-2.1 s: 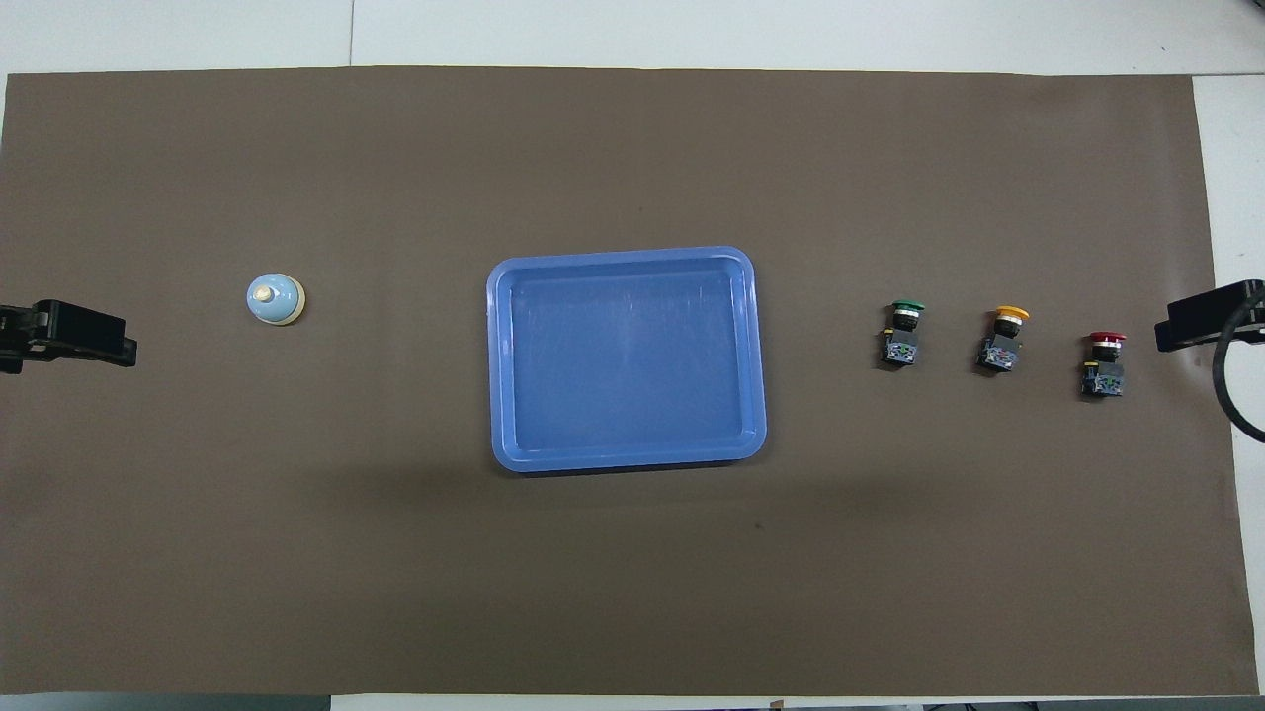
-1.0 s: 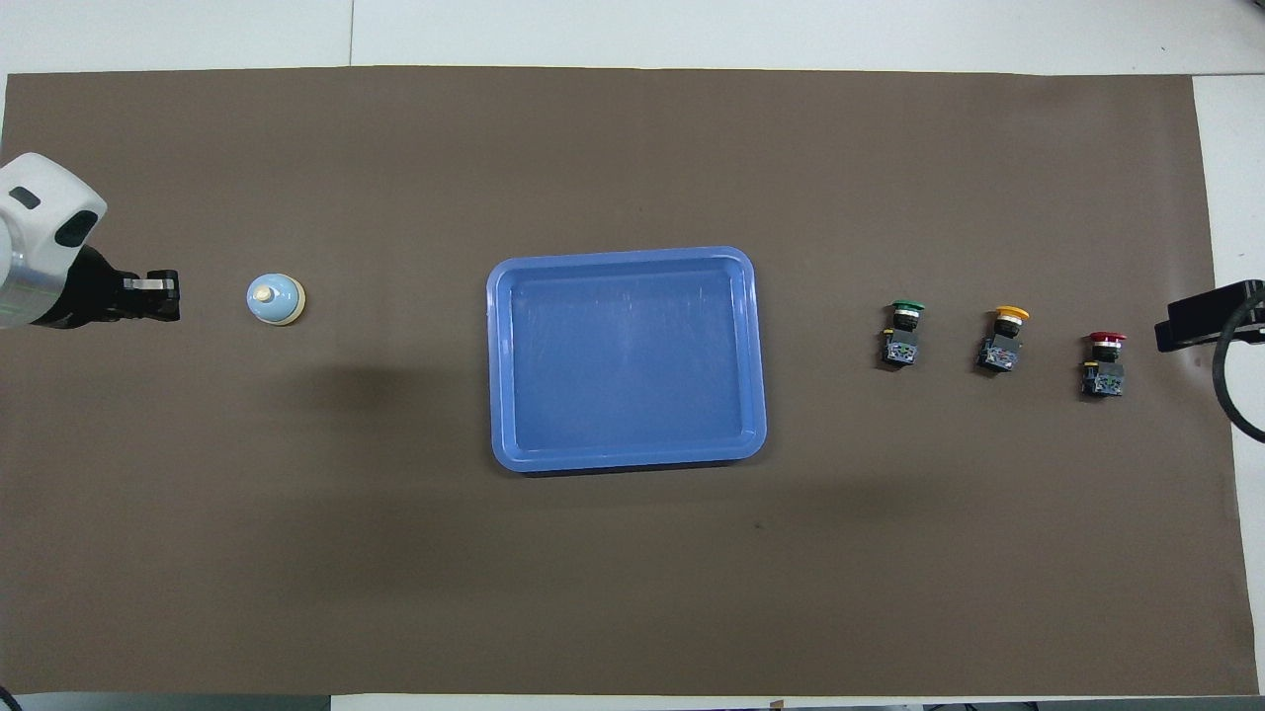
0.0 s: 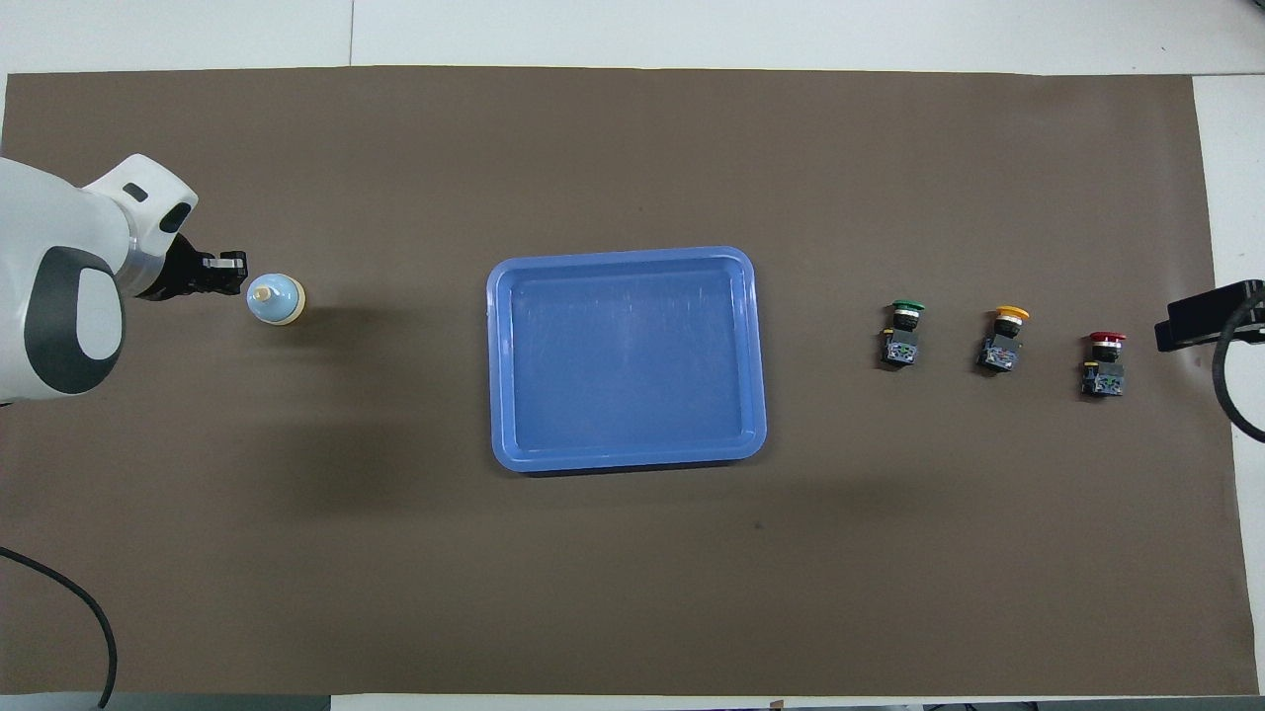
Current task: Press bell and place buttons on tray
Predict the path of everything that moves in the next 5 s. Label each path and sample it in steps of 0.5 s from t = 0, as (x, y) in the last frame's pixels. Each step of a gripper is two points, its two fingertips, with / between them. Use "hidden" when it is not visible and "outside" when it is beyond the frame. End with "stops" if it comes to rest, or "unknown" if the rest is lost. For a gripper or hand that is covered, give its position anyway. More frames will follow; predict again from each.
robot's left gripper: (225, 282)/(225, 283) (248, 276)/(247, 276) (257, 279)/(257, 279) (257, 277)/(256, 277) (214, 282)/(165, 291) (132, 322)/(31, 342) (116, 335)/(11, 355) (128, 316)/(22, 334) (130, 319)/(25, 335) (132, 325)/(27, 330) (115, 326)/(9, 332)
robot's right gripper: outside/(1170, 336) outside/(1170, 336) outside/(1170, 336) outside/(1172, 341) (1235, 339)/(1123, 342) (1083, 341)/(991, 338) (973, 328)/(898, 322) (953, 332)/(882, 326) (938, 333)/(870, 329) (908, 334)/(879, 333) (889, 321)/(859, 321)

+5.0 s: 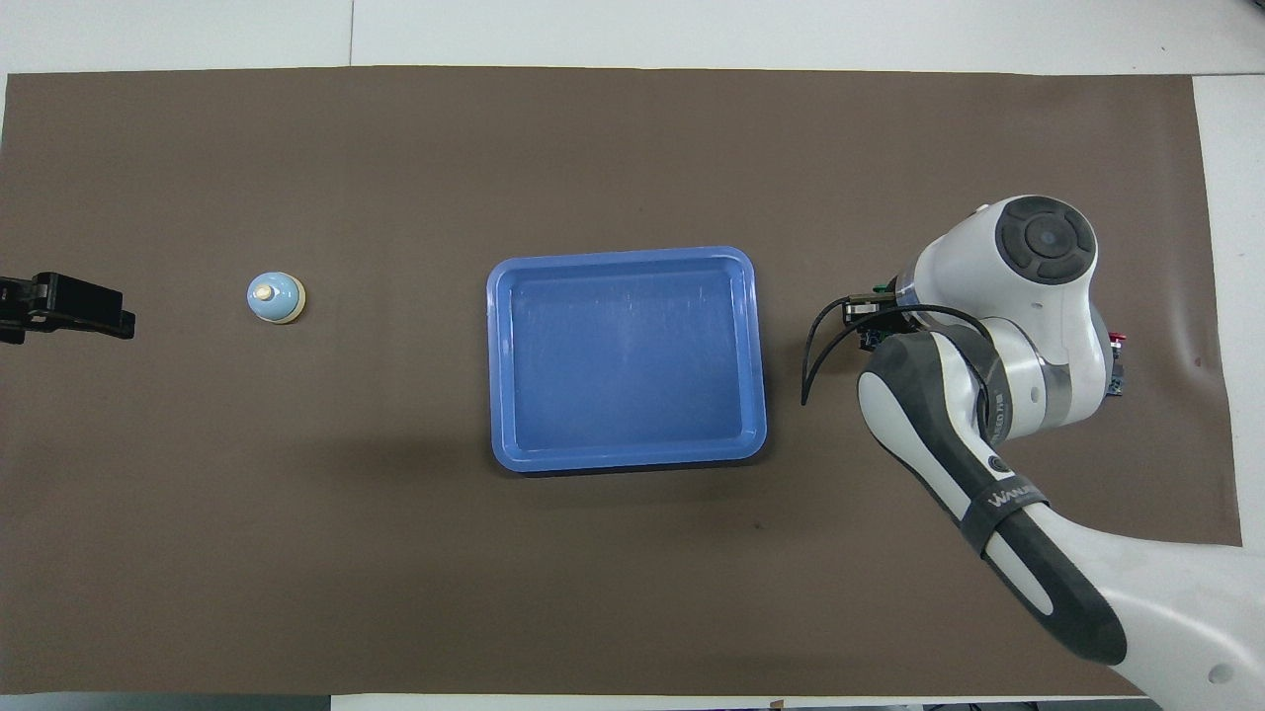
green-capped push button: (883, 322) (773, 338) hidden hidden hidden (702, 375) stops
yellow-capped push button: hidden (1004, 340) (1004, 340) (1004, 340) (1004, 340) hidden hidden (1004, 340) (1004, 340) (1001, 342) (950, 323)
robot's right gripper: (891, 322)/(861, 322) (788, 340)/(757, 341) (726, 360)/(697, 362) (714, 374)/(686, 377) (741, 373)/(674, 377) (881, 329)/(800, 327) (1022, 327)/(941, 317) (1057, 348)/(983, 336) (1034, 346)/(966, 335) (1012, 347)/(980, 342) (990, 332)/(955, 329)

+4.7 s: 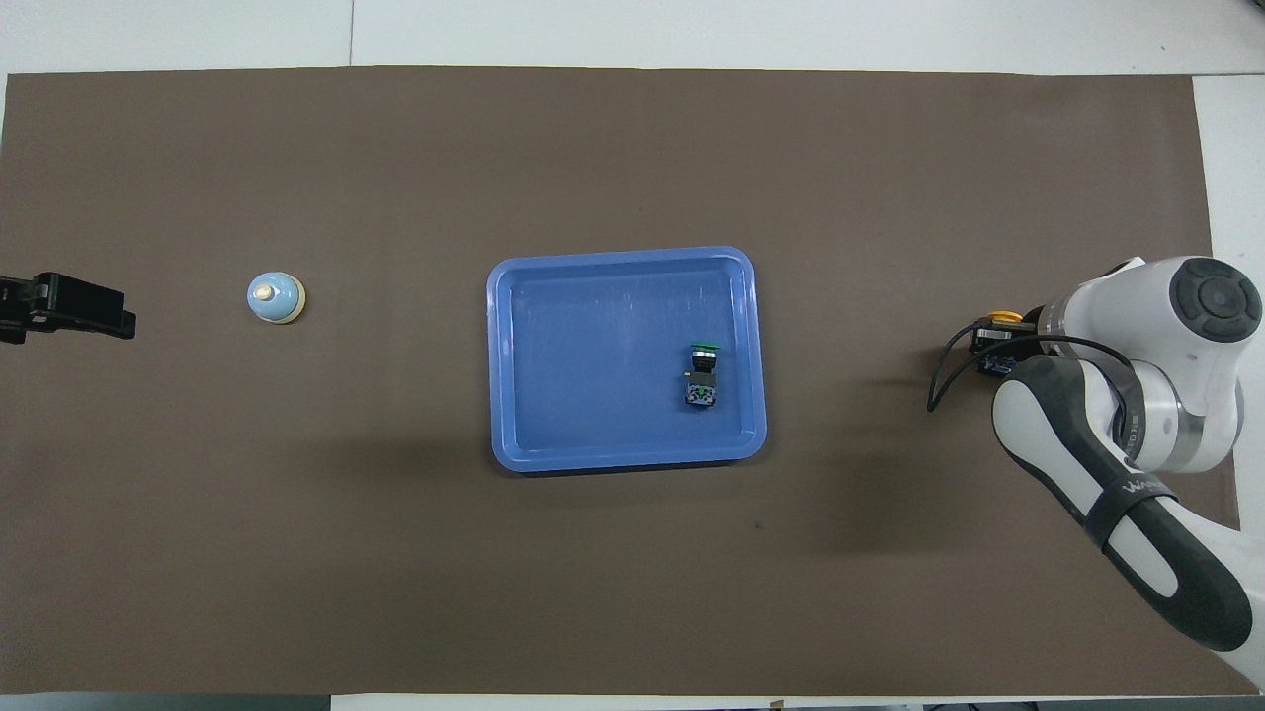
yellow-capped push button: (1000, 344) (928, 314) hidden hidden hidden hidden (635, 389) stops
robot's right gripper: (1012, 351)/(980, 345) (955, 325)/(918, 322) (750, 370)/(712, 366) (652, 399)/(619, 396) (651, 395)/(619, 393) (678, 395)/(613, 386) (824, 364)/(741, 351) (1069, 329)/(978, 320) (1178, 339)/(1096, 343) (1165, 358)/(1089, 361) (1144, 375)/(1083, 376)

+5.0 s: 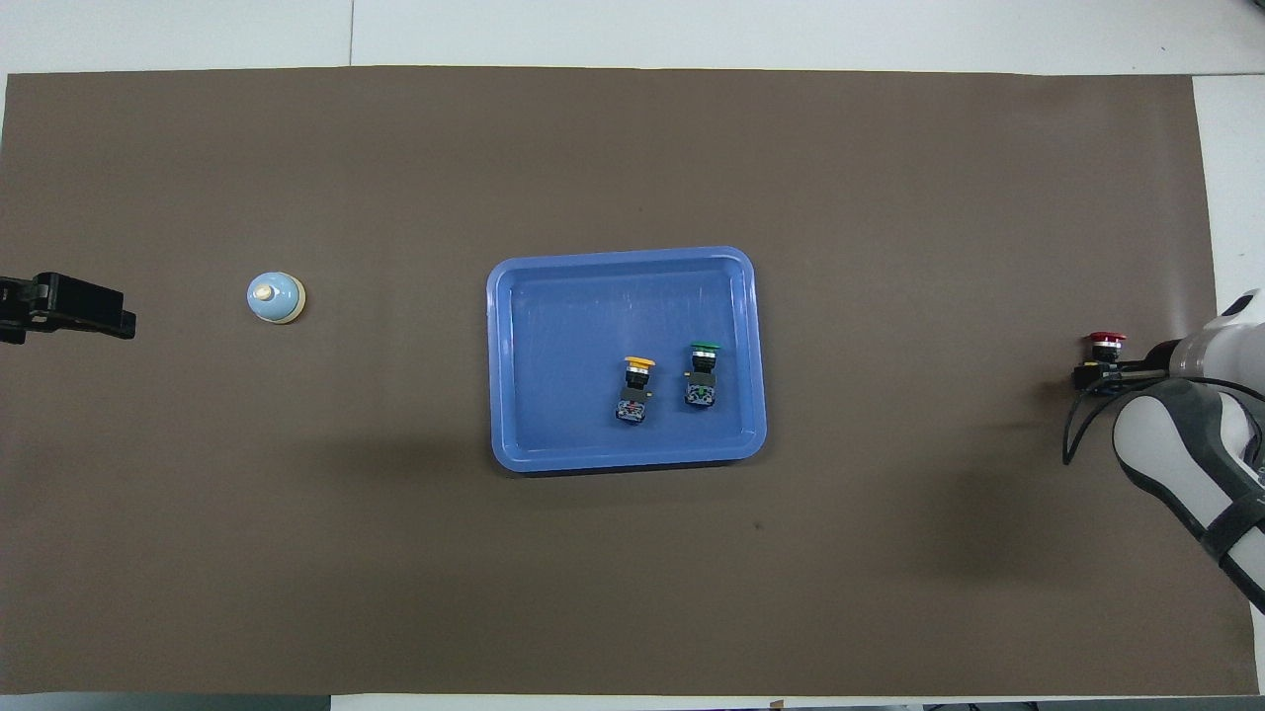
red-capped push button: (1103, 365) (1090, 351) (1048, 328) (885, 310) (739, 326) hidden hidden hidden hidden hidden (563, 379)
robot's left gripper: (115, 326)/(9, 332) (115, 326)/(9, 332) (115, 326)/(9, 332) (115, 326)/(9, 332) (115, 326)/(9, 332) (115, 326)/(9, 332) (115, 326)/(9, 332) (115, 326)/(9, 332) (115, 326)/(9, 332) (117, 326)/(10, 331) (126, 312)/(73, 315)
robot's right gripper: (1144, 374)/(1083, 376) (1128, 374)/(1096, 376) (1081, 340)/(1047, 343) (893, 323)/(857, 322) (703, 365)/(666, 367) (607, 391)/(572, 396) (587, 388)/(557, 393) (590, 387)/(549, 393) (610, 385)/(539, 393) (712, 339)/(629, 338) (925, 281)/(829, 282)

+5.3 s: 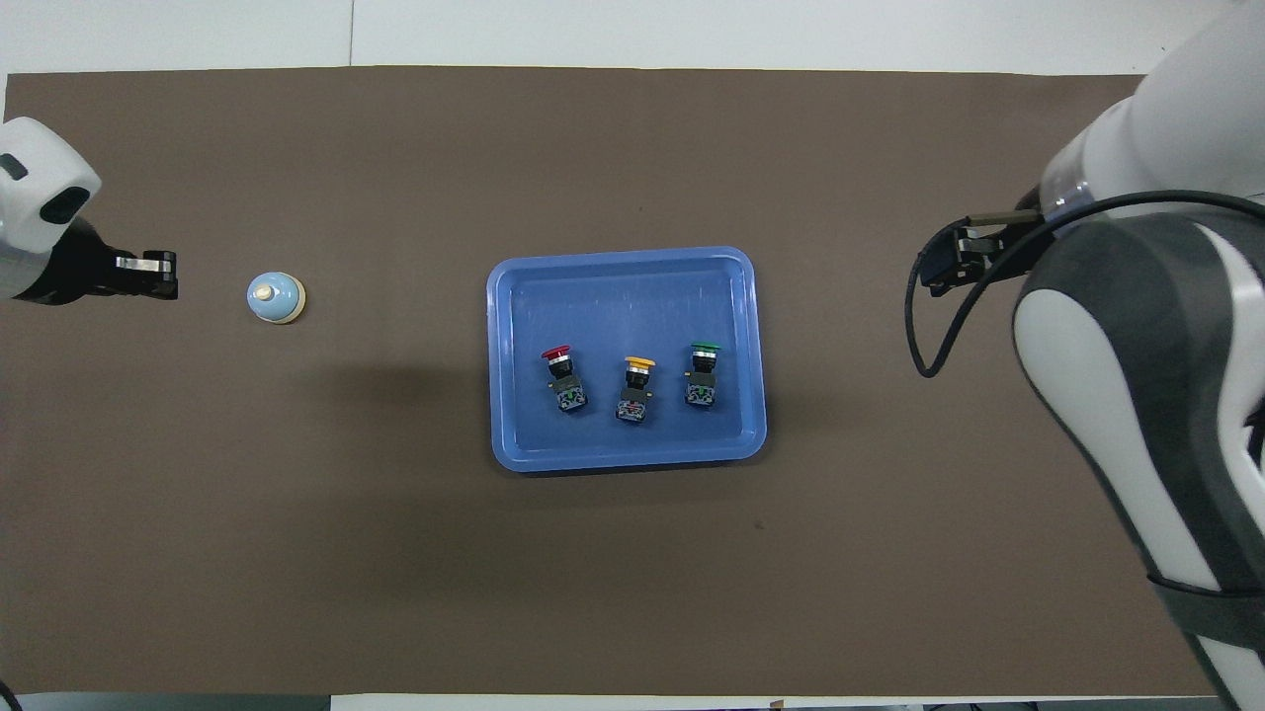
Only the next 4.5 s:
robot's left gripper: (160, 287)/(158, 287) (232, 264)/(231, 264) (238, 277)/(237, 277) (241, 281)/(241, 281) (256, 295)/(256, 295) (240, 295)/(239, 295) (135, 294)/(89, 300) (98, 334)/outside (131, 347)/(23, 354) (133, 348)/(25, 355)
robot's right gripper: (1049, 279)/(947, 284) (1186, 303)/(1074, 310) (1263, 348)/(1145, 354) outside/(1170, 361) stops

